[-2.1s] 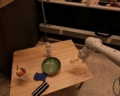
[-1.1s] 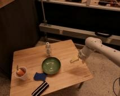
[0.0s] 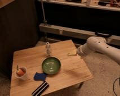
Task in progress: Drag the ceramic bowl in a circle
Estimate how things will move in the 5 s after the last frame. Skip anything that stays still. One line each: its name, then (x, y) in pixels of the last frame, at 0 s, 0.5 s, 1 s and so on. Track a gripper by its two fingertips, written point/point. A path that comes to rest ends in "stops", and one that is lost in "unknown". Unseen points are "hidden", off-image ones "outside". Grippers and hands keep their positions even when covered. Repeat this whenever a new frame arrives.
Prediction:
robot's right gripper: (68, 54)/(79, 57) (65, 53)/(75, 56) (61, 56)/(71, 58) (58, 58)/(65, 59) (59, 59)/(64, 60) (58, 60)/(64, 61) (57, 60)/(64, 62) (55, 61)/(62, 62) (54, 62)/(62, 63) (56, 63)/(60, 63) (56, 63)/(60, 63)

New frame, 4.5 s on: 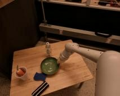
green ceramic bowl: (50, 66) (50, 66) (53, 63) (59, 62) (68, 63) (74, 66) (73, 72) (65, 75) (58, 73) (56, 62) (62, 59)
robot's right gripper: (56, 63)/(60, 63) (56, 63)/(60, 63) (60, 59)/(62, 59) (65, 59)/(68, 59) (76, 64)/(78, 64) (82, 65)/(84, 65) (80, 69)/(83, 69) (71, 70)/(74, 69) (64, 66)/(66, 65) (62, 56)/(64, 56) (69, 53)/(71, 53)

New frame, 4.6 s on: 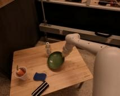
green ceramic bowl: (56, 60) (63, 59) (69, 61) (70, 70) (63, 77) (56, 73) (52, 64) (59, 61) (67, 66) (73, 73) (66, 76)
blue sponge: (40, 77) (40, 77) (40, 77) (40, 77) (40, 77) (39, 77) (37, 77) stops
robot's right gripper: (63, 55)/(65, 54) (70, 54)/(72, 54) (79, 60)/(81, 60) (77, 68)/(79, 68) (67, 72)/(69, 71) (60, 67)/(62, 66) (59, 59)/(61, 58) (67, 59)/(69, 59) (76, 63)/(78, 63) (80, 70)/(82, 69) (73, 71)/(75, 70)

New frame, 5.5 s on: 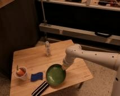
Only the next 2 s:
green ceramic bowl: (56, 75) (54, 66) (59, 59) (68, 62) (74, 72)
robot's right gripper: (62, 68)/(64, 67) (60, 61)/(62, 60) (66, 56)/(68, 55) (76, 59)/(78, 59) (83, 70)/(85, 70)

